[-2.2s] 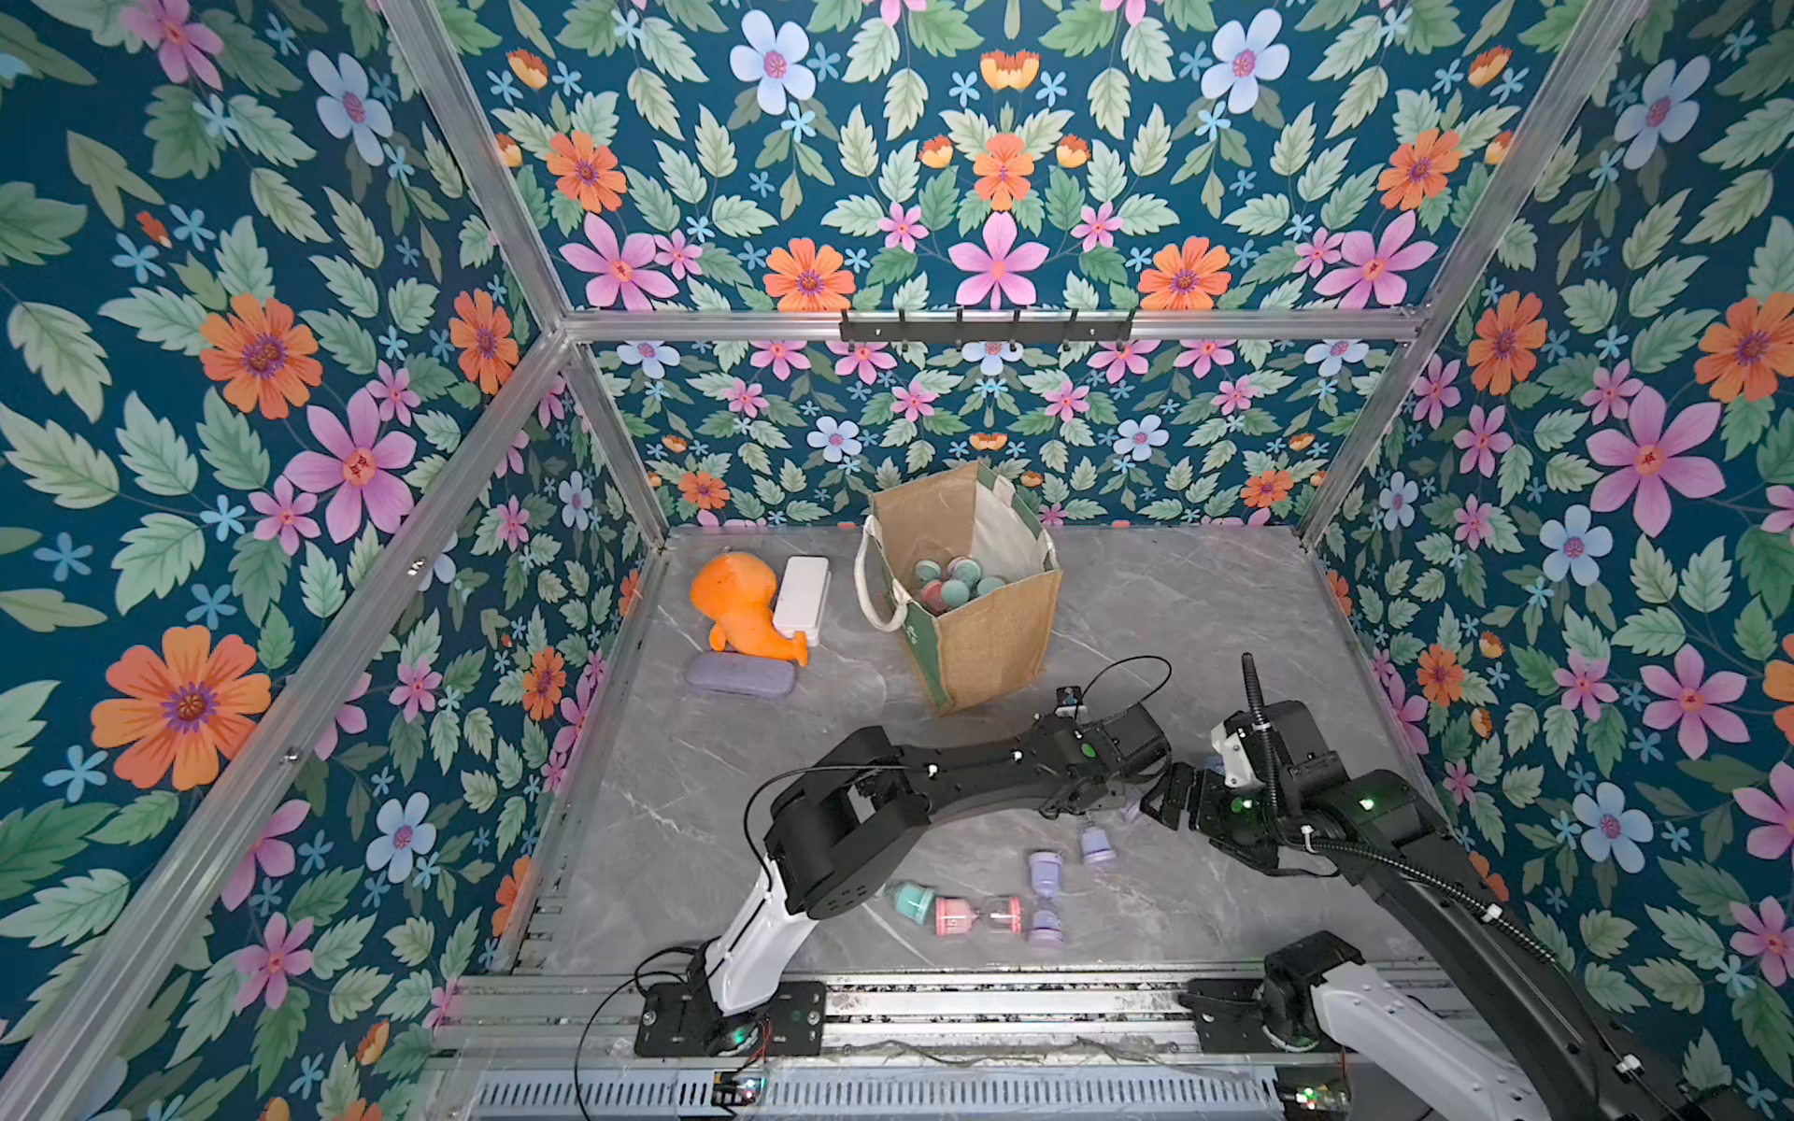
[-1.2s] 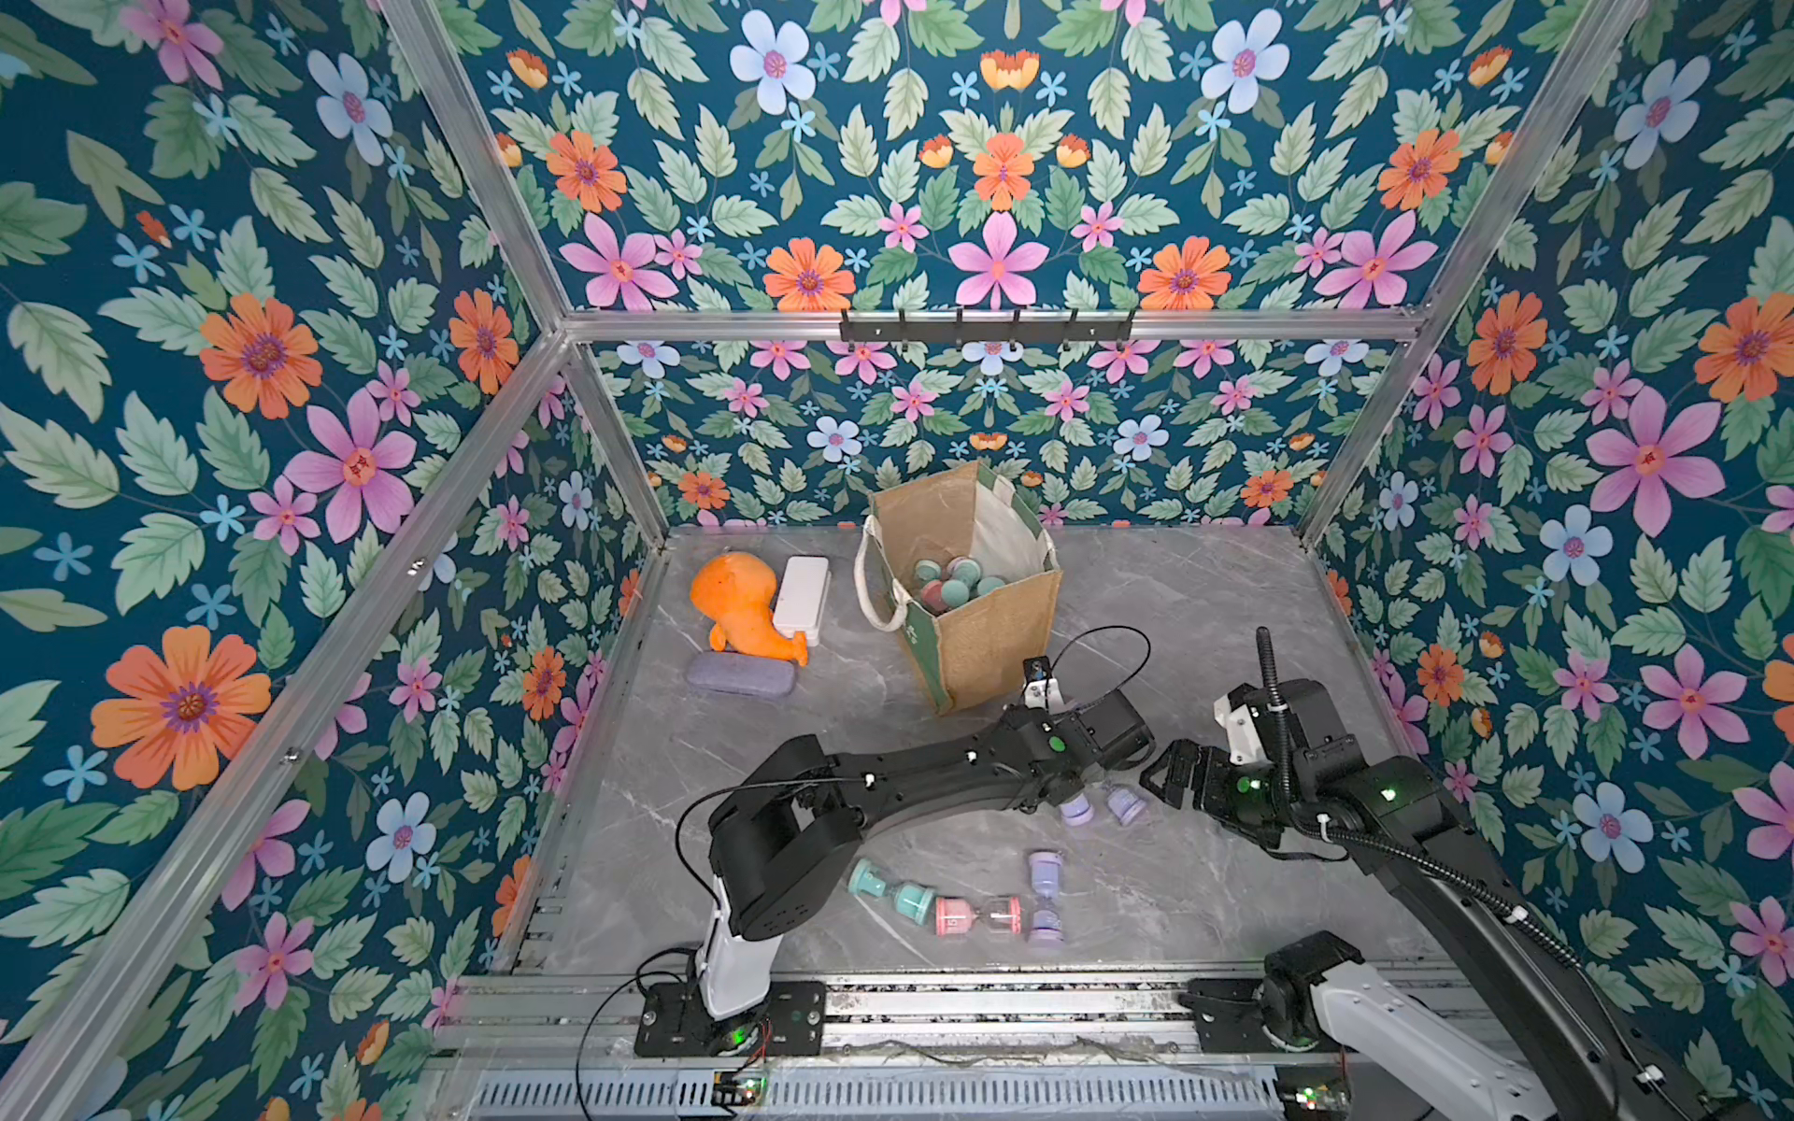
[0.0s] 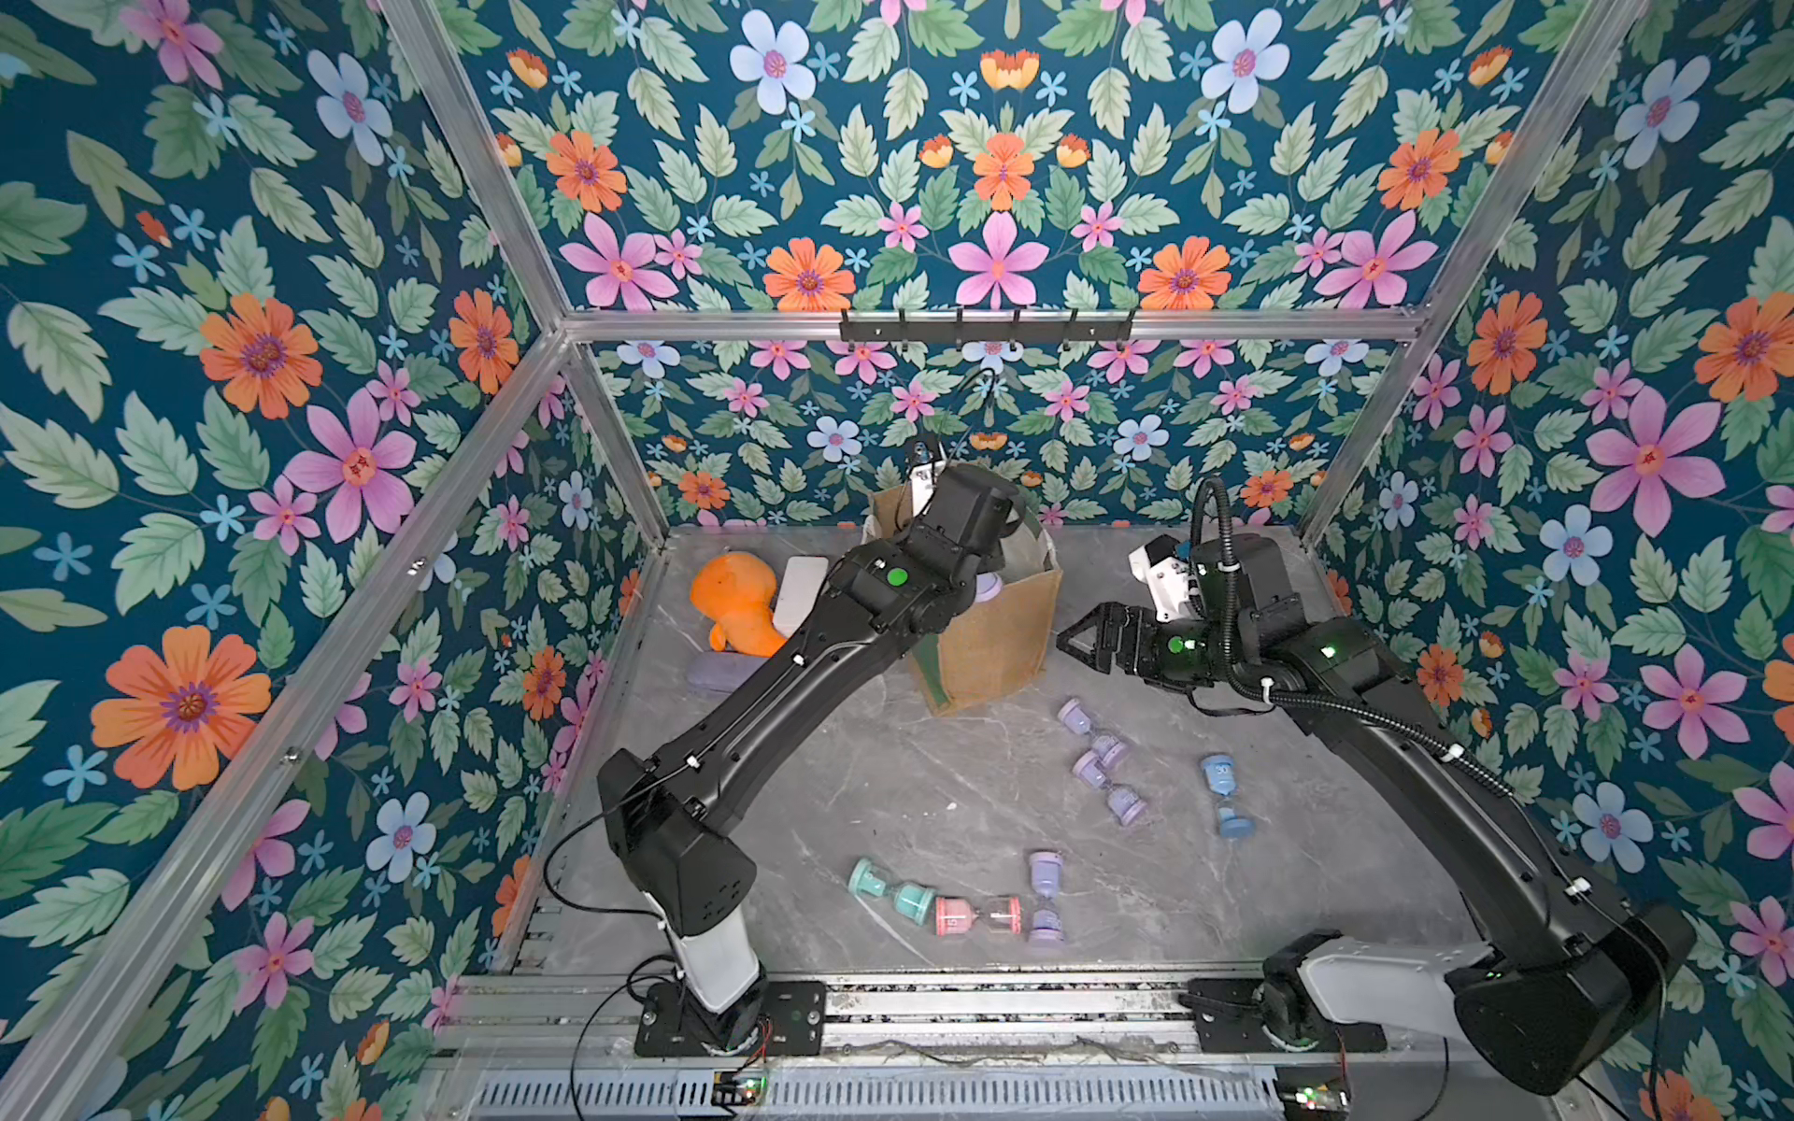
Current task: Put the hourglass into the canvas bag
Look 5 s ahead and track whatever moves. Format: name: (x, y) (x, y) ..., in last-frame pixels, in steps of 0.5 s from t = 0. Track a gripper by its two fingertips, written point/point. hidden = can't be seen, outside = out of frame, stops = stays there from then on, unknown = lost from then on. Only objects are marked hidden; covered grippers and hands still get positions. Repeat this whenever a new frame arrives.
robot's left gripper: (941, 527)/(975, 520) (934, 523)/(962, 515) (944, 561)/(969, 553) (934, 563)/(973, 552) (925, 516)/(978, 499) (1010, 597)/(1072, 587) (1068, 728)/(1124, 717) (1074, 772)/(1117, 753) (1068, 782)/(1104, 762) stops
robot's right gripper: (1060, 640)/(1115, 657) (1038, 624)/(1091, 643) (1032, 628)/(1084, 648) (1031, 626)/(1084, 645) (1052, 637)/(1109, 655) (1112, 705)/(1174, 724) (1168, 799)/(1238, 827) (1163, 818)/(1230, 850) (1155, 804)/(1219, 836) stops

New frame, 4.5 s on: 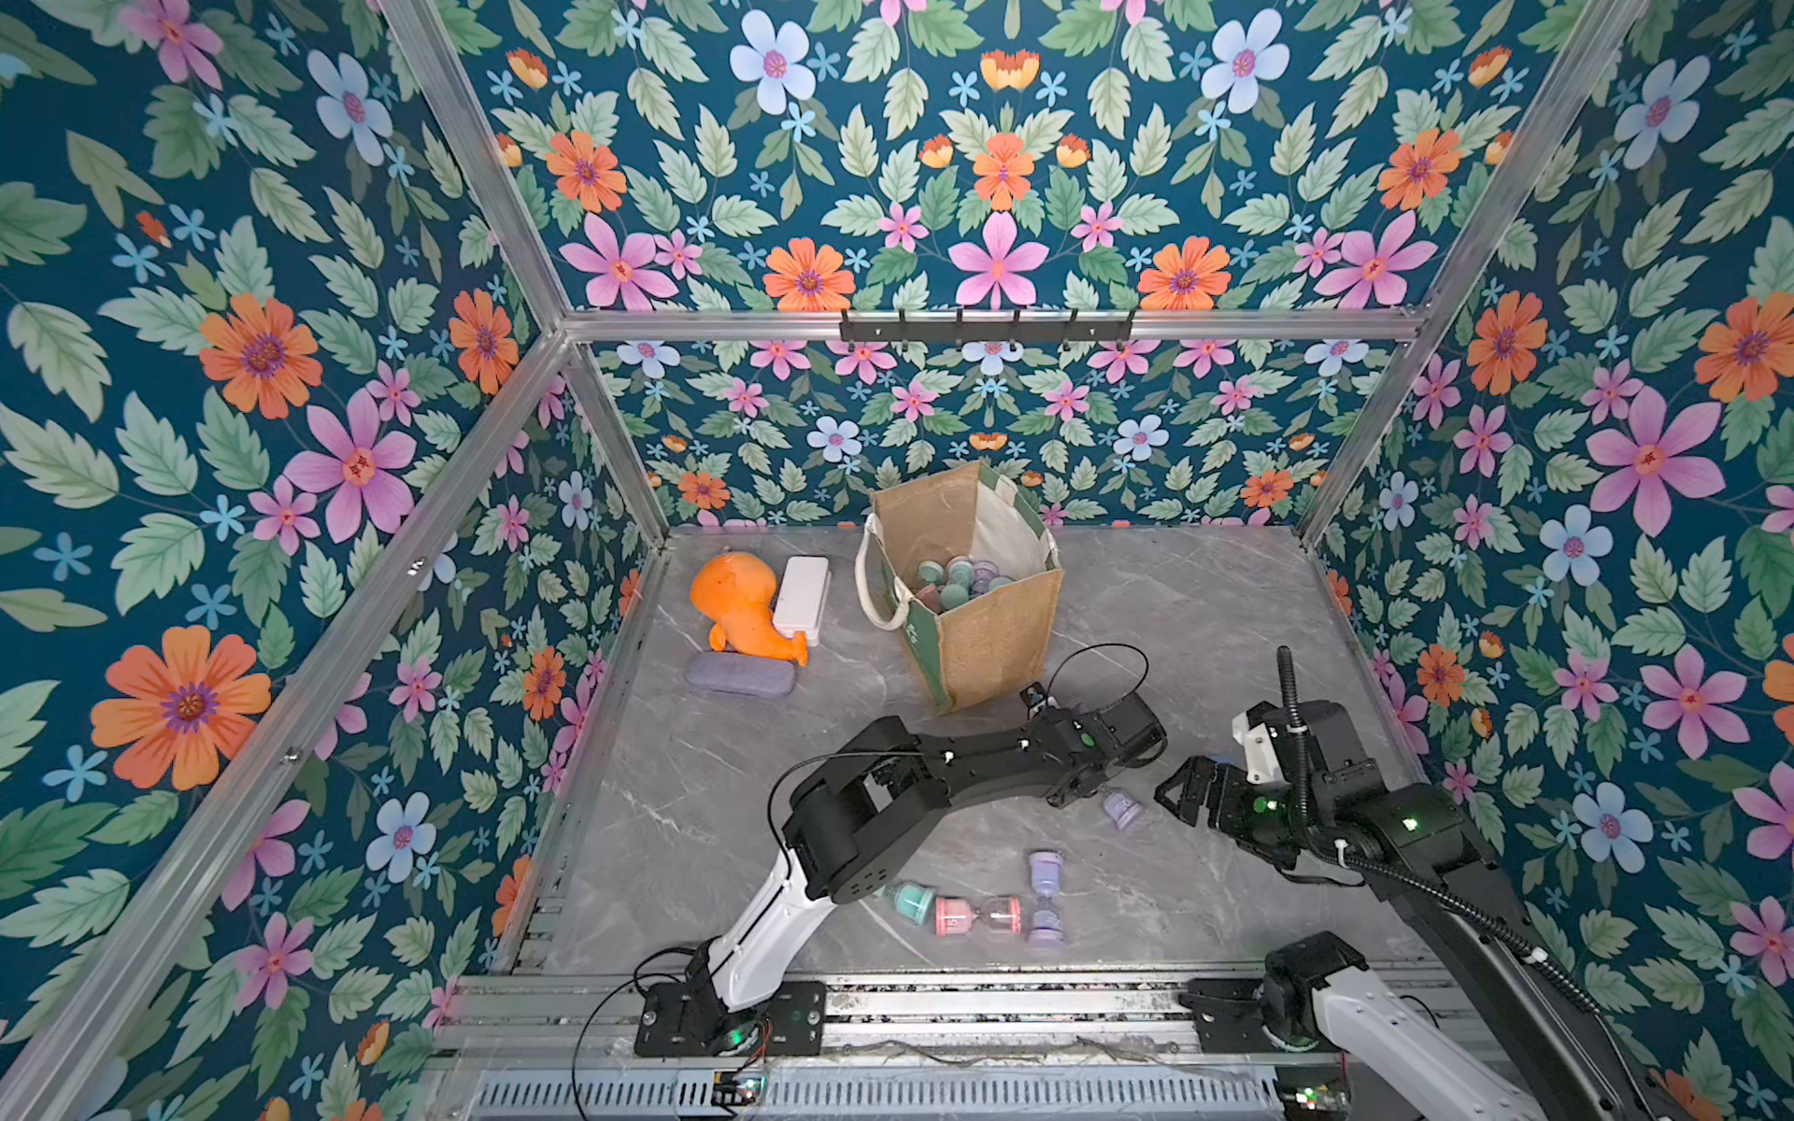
purple hourglass: (1104, 790) (1104, 790) (1101, 786) (1092, 763) hidden hidden (961, 556) (957, 573) (956, 580) (956, 580) hidden
robot's left gripper: (1063, 776)/(1093, 758) (1070, 779)/(1099, 760) (1074, 780)/(1098, 764) (1052, 751)/(1077, 735) (1024, 665)/(1055, 651) (961, 558)/(995, 549) (931, 513)/(961, 506) (930, 547)/(956, 541) (921, 568)/(952, 561) (909, 525)/(956, 510) (985, 561)/(1044, 548)
robot's right gripper: (1156, 795)/(1221, 826) (1158, 792)/(1222, 823) (1160, 790)/(1224, 820) (1158, 767)/(1219, 794) (1138, 715)/(1195, 736) (1085, 658)/(1139, 673) (1051, 629)/(1102, 644) (1035, 620)/(1084, 636) (1034, 619)/(1084, 635) (1057, 629)/(1109, 646) (1110, 673)/(1166, 696)

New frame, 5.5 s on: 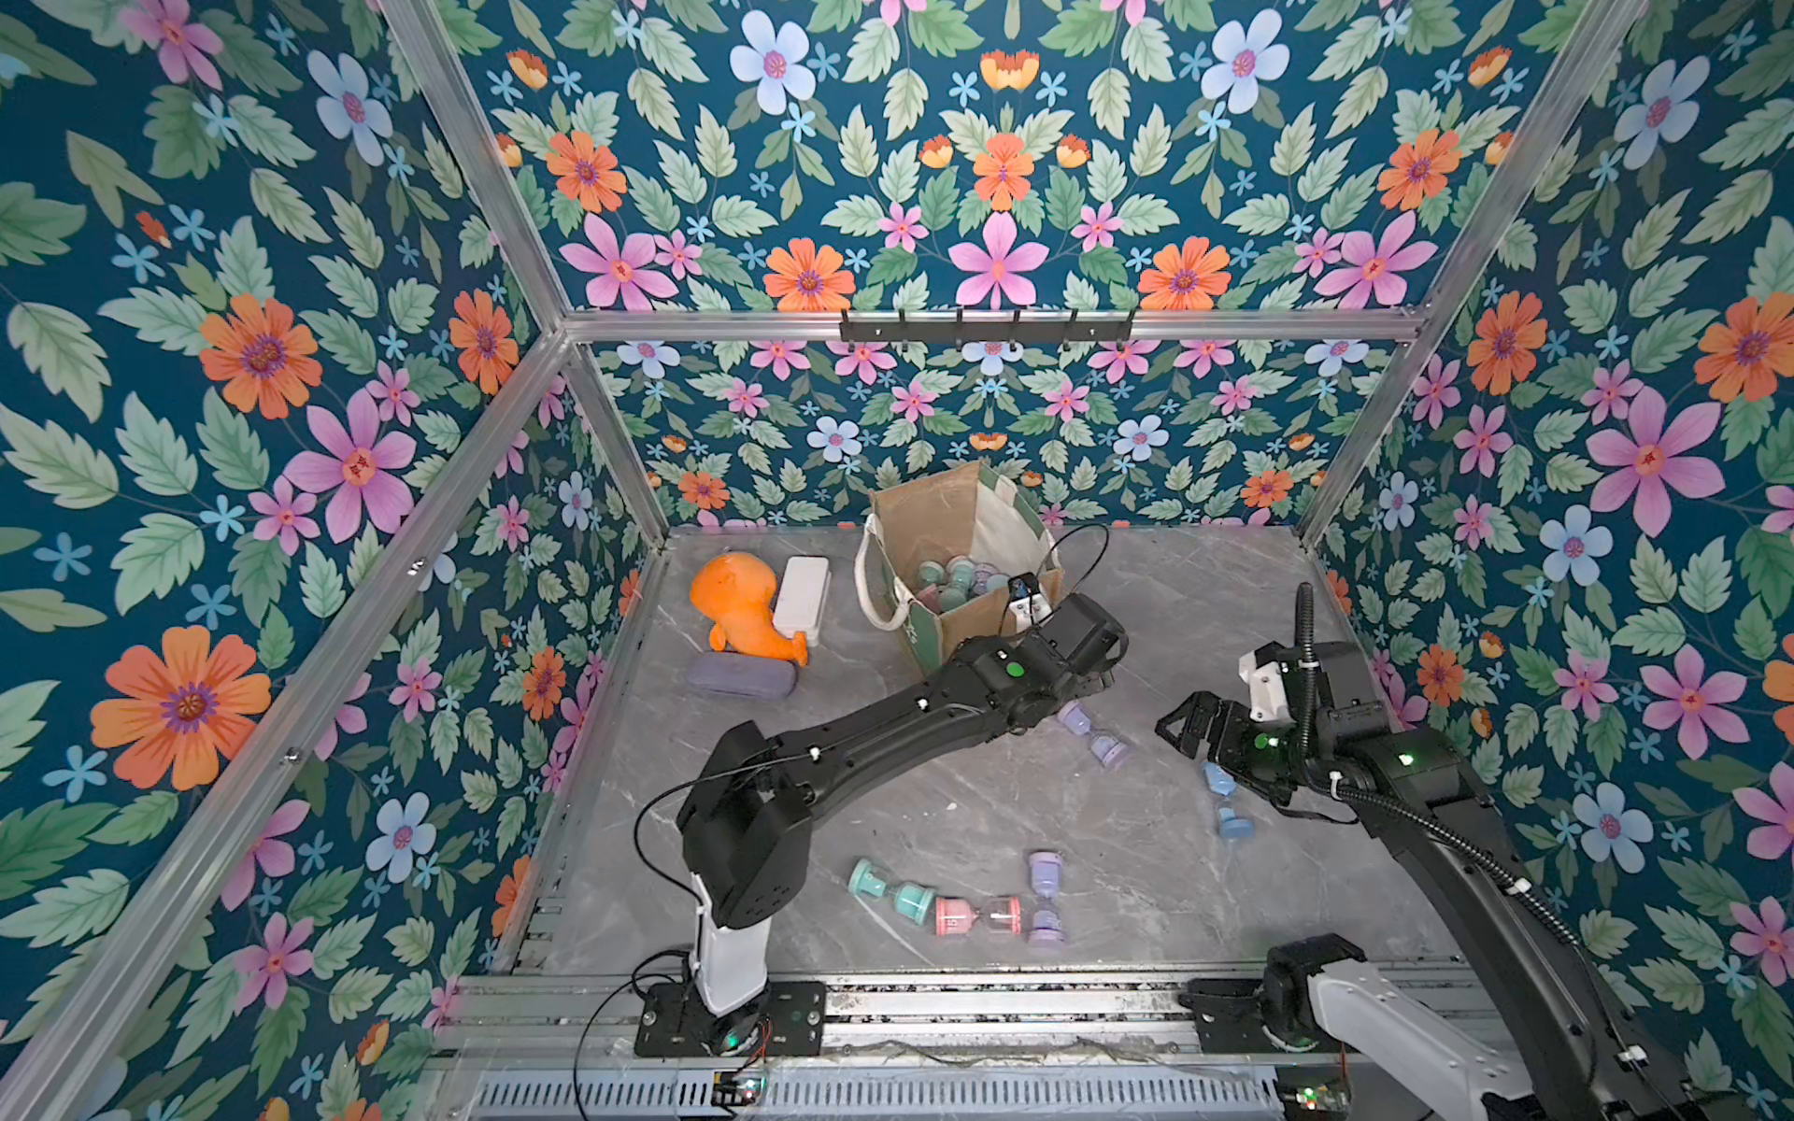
robot's left gripper: (1041, 672)/(1096, 658) (1082, 736)/(1132, 719) (1078, 759)/(1125, 744) (1063, 781)/(1101, 771) (1066, 779)/(1094, 771) (1065, 746)/(1093, 737) (1060, 654)/(1092, 648) (988, 572)/(1020, 567) (945, 547)/(973, 542) (938, 576)/(963, 573) (930, 586)/(966, 582)
robot's right gripper: (1158, 726)/(1219, 760) (1173, 722)/(1228, 764) (1180, 715)/(1232, 759) (1179, 718)/(1231, 761) (1179, 714)/(1230, 756) (1179, 701)/(1228, 742) (1157, 680)/(1206, 714) (1110, 667)/(1160, 694) (1068, 647)/(1119, 671) (1045, 635)/(1094, 659) (1041, 629)/(1091, 650)

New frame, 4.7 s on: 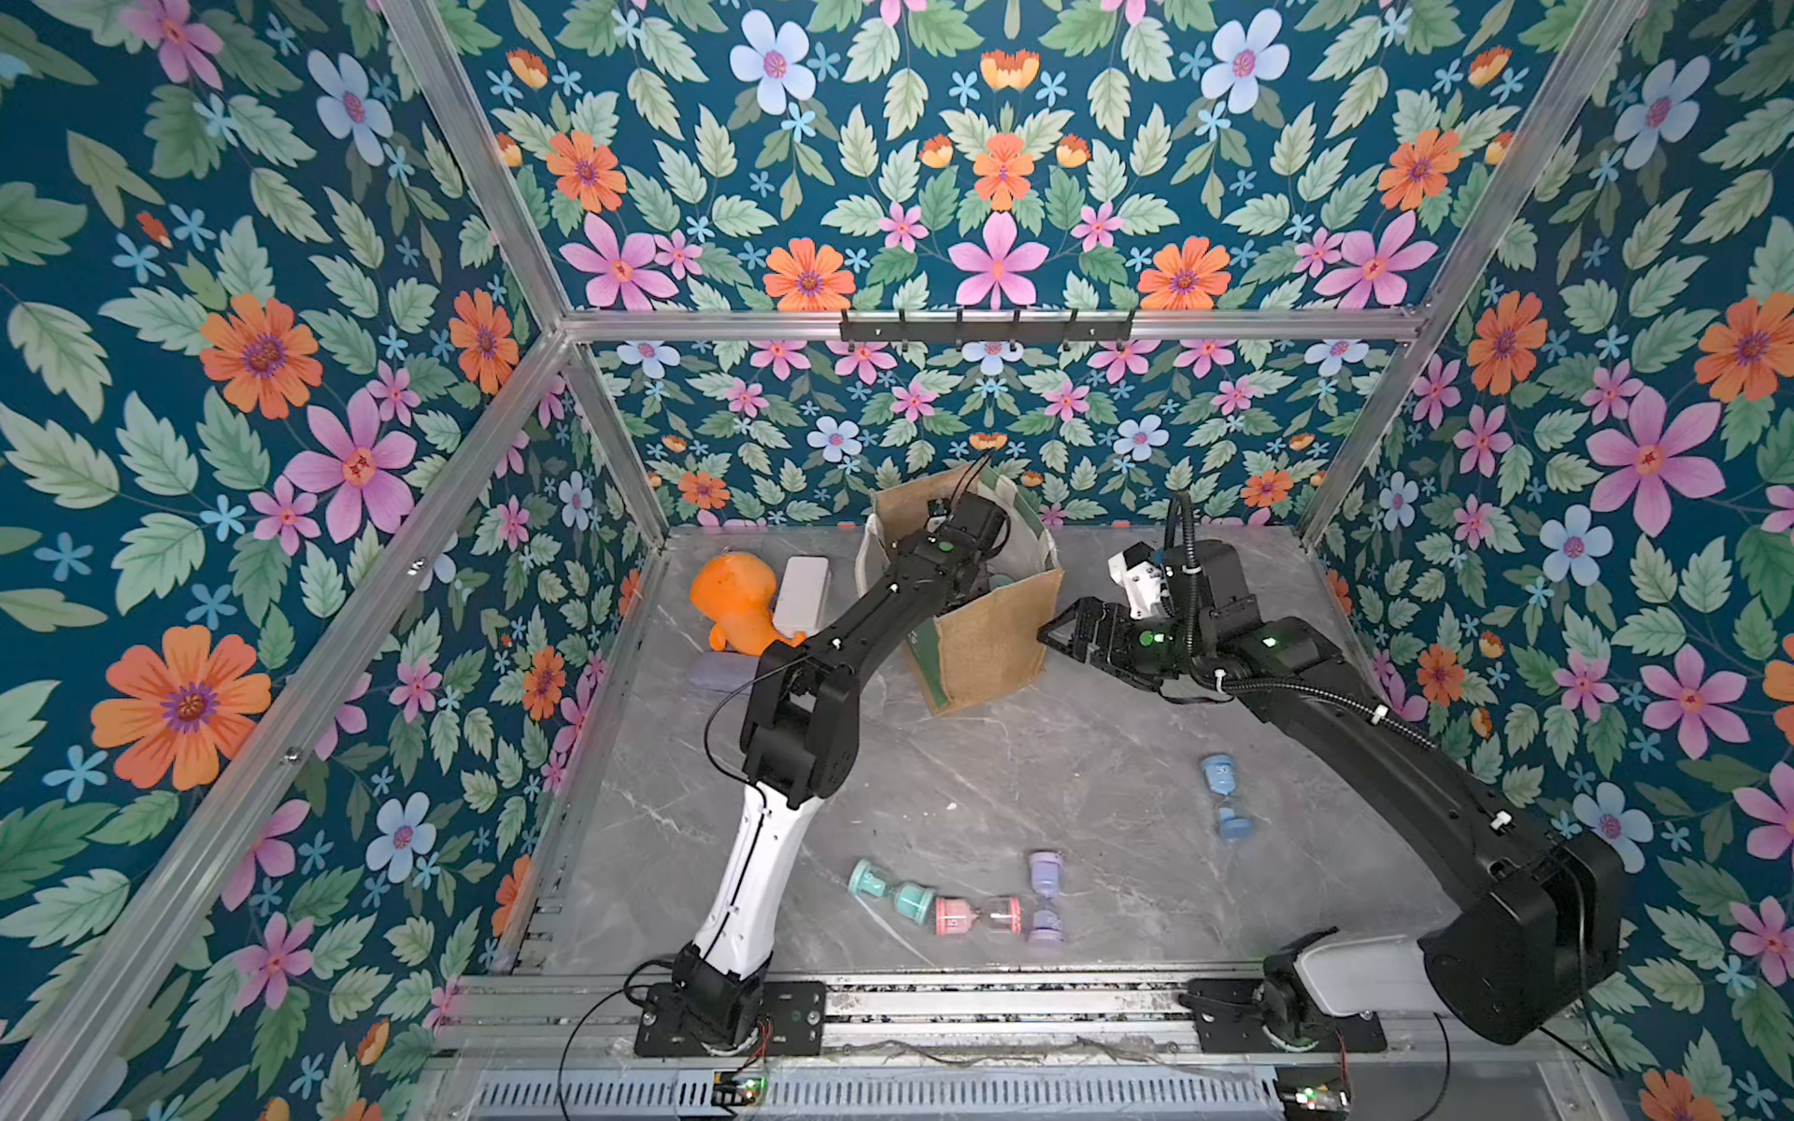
blue hourglass: (1225, 796) (1225, 796) (1225, 796) (1225, 796) (1225, 796) (1225, 796) (1222, 796) (1211, 804) (1195, 769) (1154, 742) (1128, 725)
robot's left gripper: (934, 587)/(964, 583) (925, 559)/(967, 553) (937, 547)/(992, 539) (1042, 620)/(1102, 619) (1059, 673)/(1123, 674) (1047, 677)/(1121, 679) (1039, 677)/(1112, 679) (1028, 682)/(1100, 684) (1022, 697)/(1094, 700) (1097, 741)/(1158, 764) (1115, 735)/(1155, 752)
robot's right gripper: (1041, 633)/(1090, 656) (1055, 631)/(1108, 652) (1131, 665)/(1194, 691) (1194, 721)/(1264, 758) (1187, 734)/(1253, 764) (1179, 757)/(1233, 773) (1182, 764)/(1227, 778) (1192, 780)/(1224, 790) (1180, 744)/(1210, 755) (1117, 695)/(1144, 708) (1110, 689)/(1136, 703)

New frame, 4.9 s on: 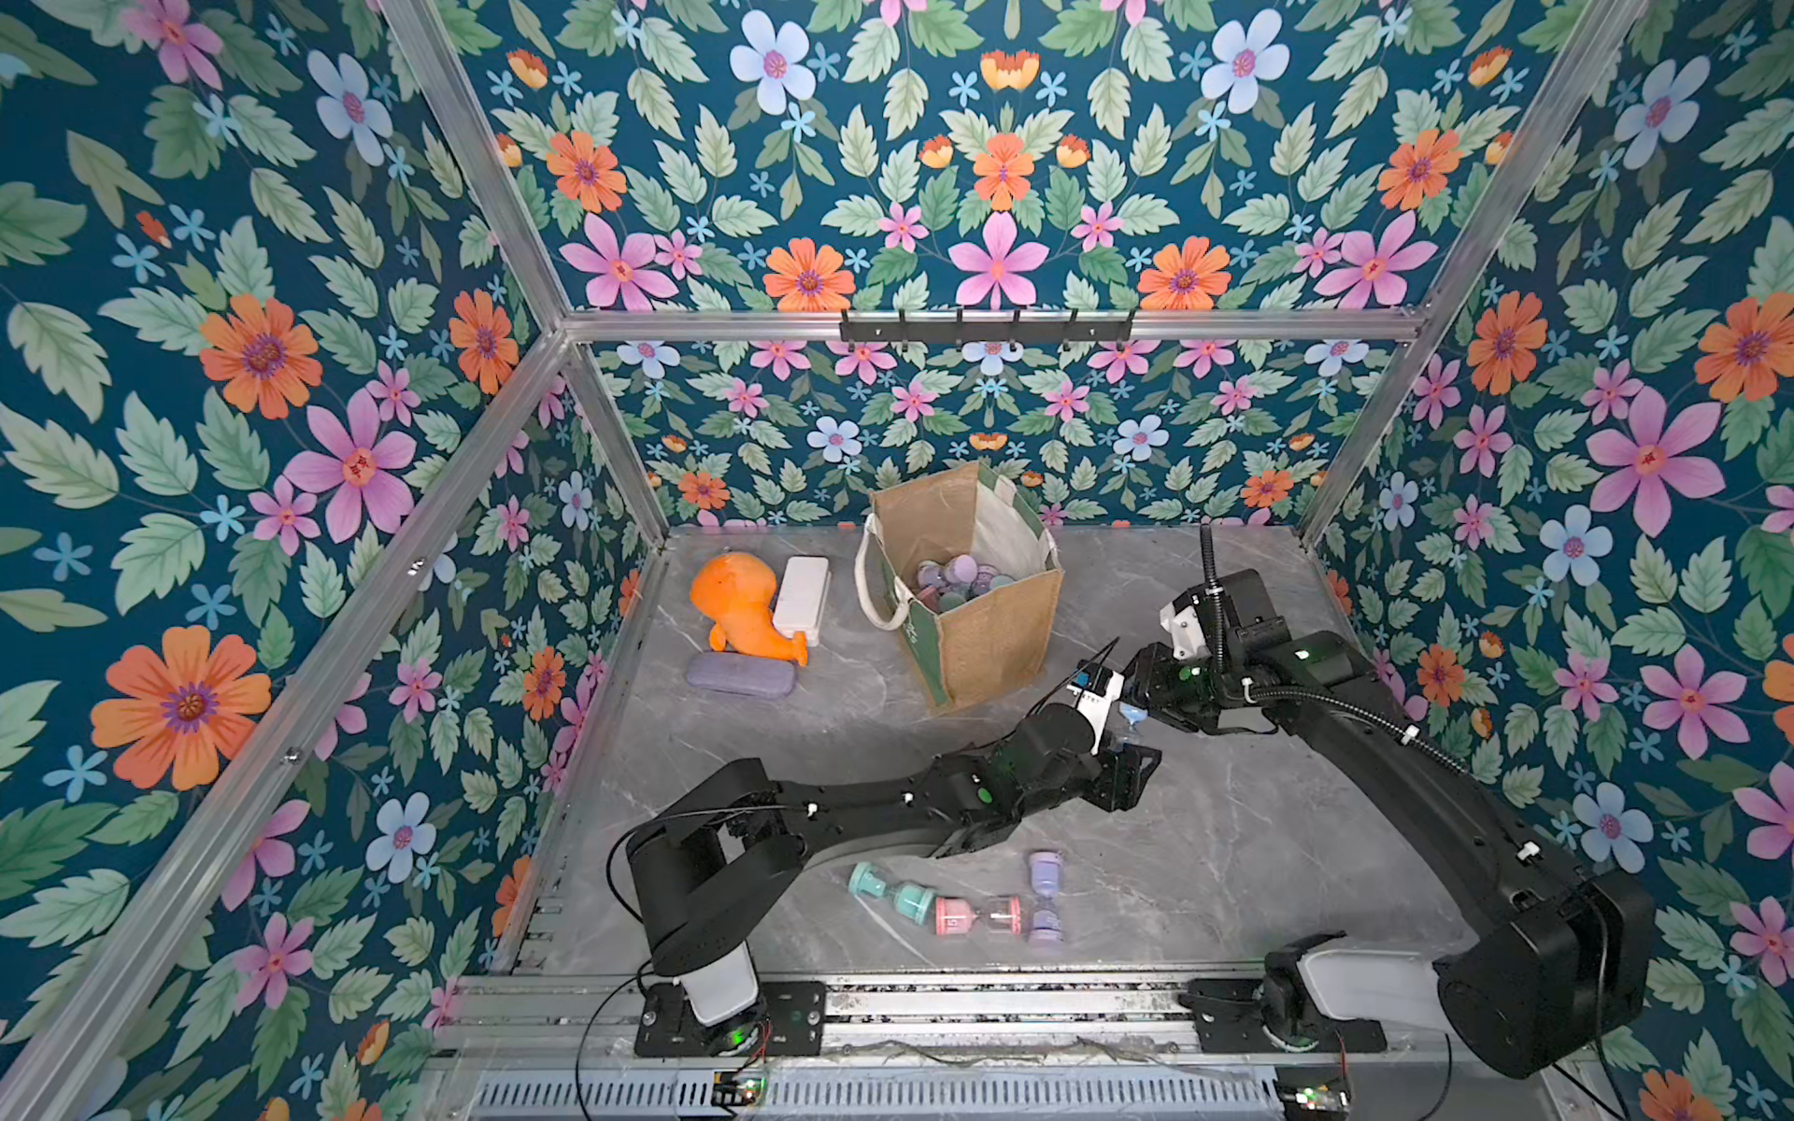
blue hourglass: (1130, 729) (1122, 713) (1100, 663) (1022, 573) hidden hidden hidden hidden hidden (931, 583) (931, 583)
robot's left gripper: (1113, 734)/(1158, 753) (1117, 734)/(1143, 744) (1100, 696)/(1127, 705) (1017, 606)/(1045, 610) (945, 538)/(971, 536) (935, 556)/(958, 555) (932, 577)/(964, 577) (930, 538)/(975, 535) (984, 650)/(1044, 652) (1023, 776)/(1078, 782) (1032, 857)/(1080, 866)
robot's right gripper: (1110, 690)/(1136, 704) (1108, 676)/(1134, 691) (1111, 646)/(1161, 675) (1103, 645)/(1154, 670) (1053, 650)/(1099, 666) (1047, 645)/(1094, 661) (1040, 638)/(1087, 651) (1054, 646)/(1104, 657) (1097, 717)/(1154, 730) (1129, 801)/(1192, 818) (1142, 825)/(1207, 847)

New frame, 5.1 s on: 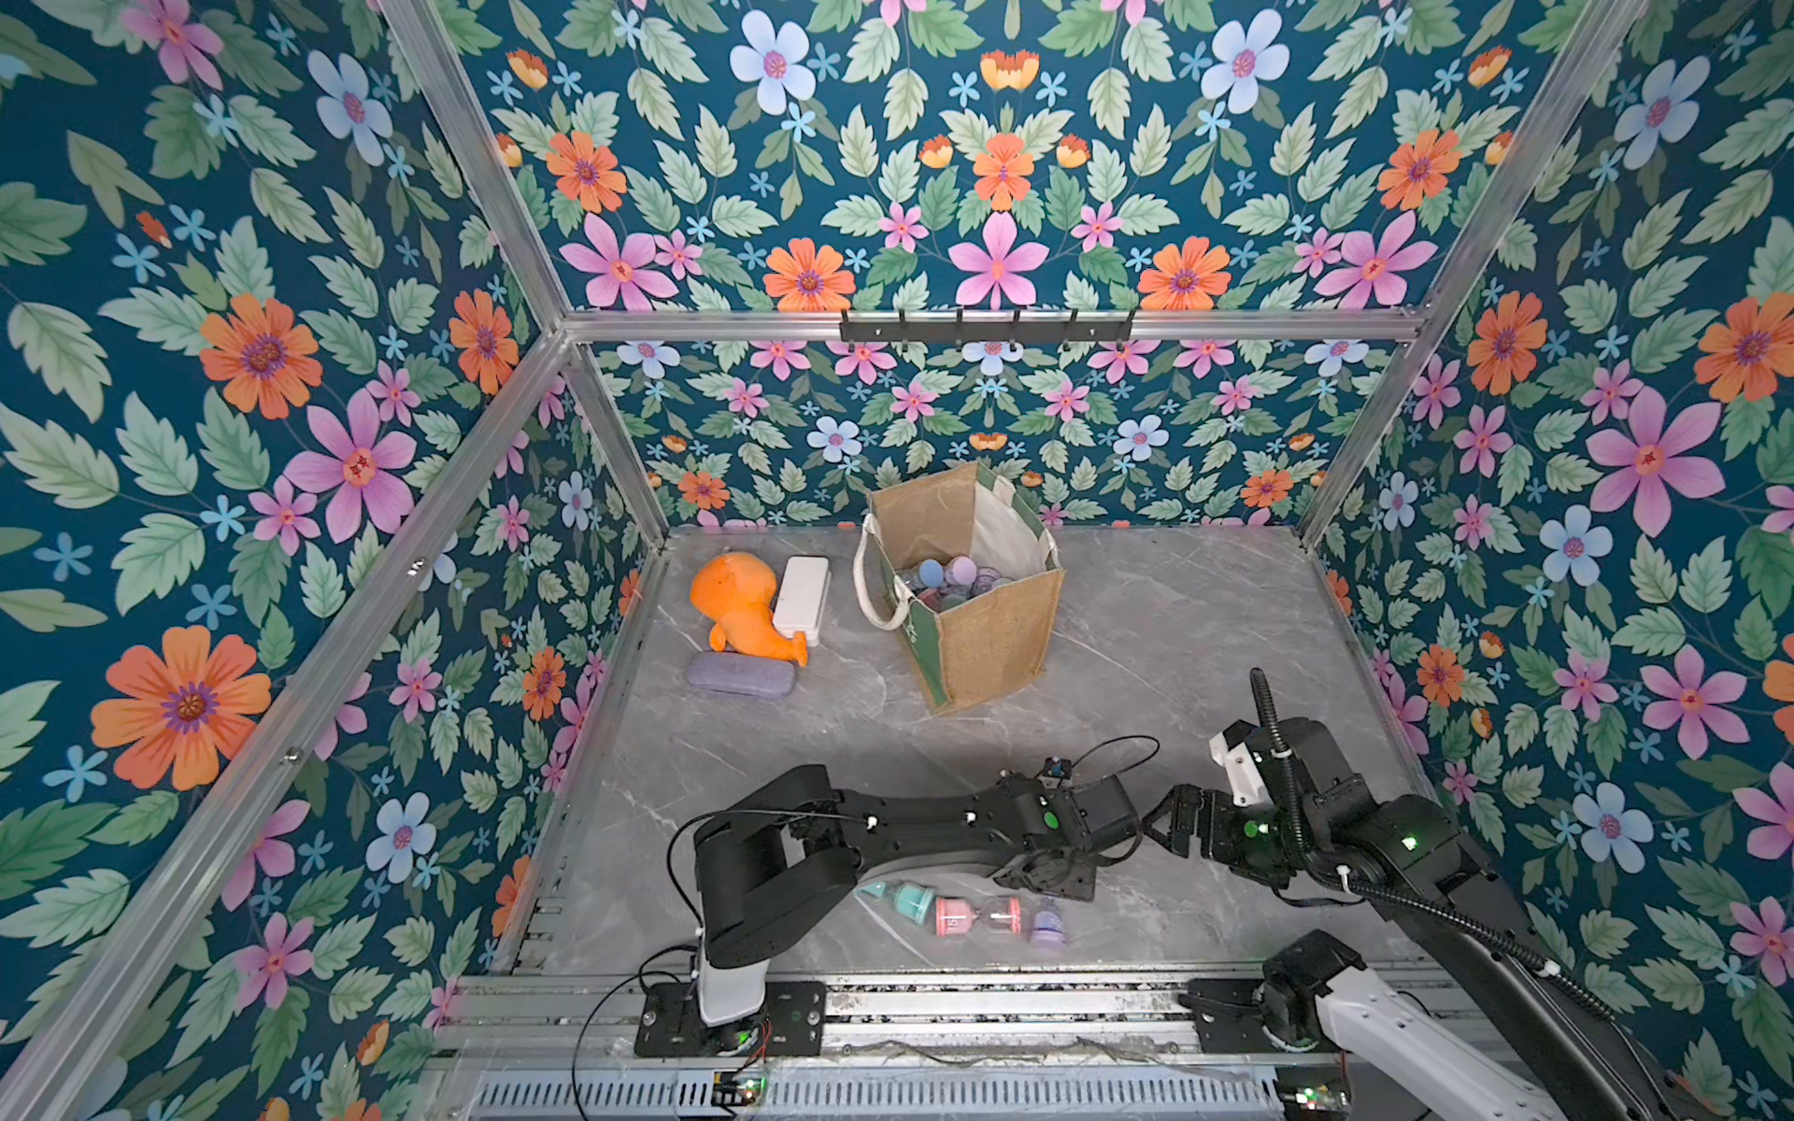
purple hourglass: (1046, 897) (1048, 897) (1050, 891) (1049, 856) hidden (1090, 751) stops
robot's left gripper: (1032, 868)/(1078, 877) (1034, 874)/(1072, 881) (1038, 868)/(1071, 872) (1035, 832)/(1068, 834) (1019, 768)/(1047, 767) (1015, 753)/(1054, 752) (969, 746)/(1008, 741) (949, 746)/(989, 739) stops
robot's right gripper: (1142, 826)/(1208, 849) (1141, 827)/(1206, 850) (1141, 825)/(1207, 848) (1143, 806)/(1206, 826) (1131, 773)/(1190, 787) (1132, 741)/(1198, 767) (1080, 751)/(1141, 755) (1085, 788)/(1131, 782) (1087, 789)/(1125, 781) (1088, 786)/(1118, 779) (1085, 775)/(1110, 771)

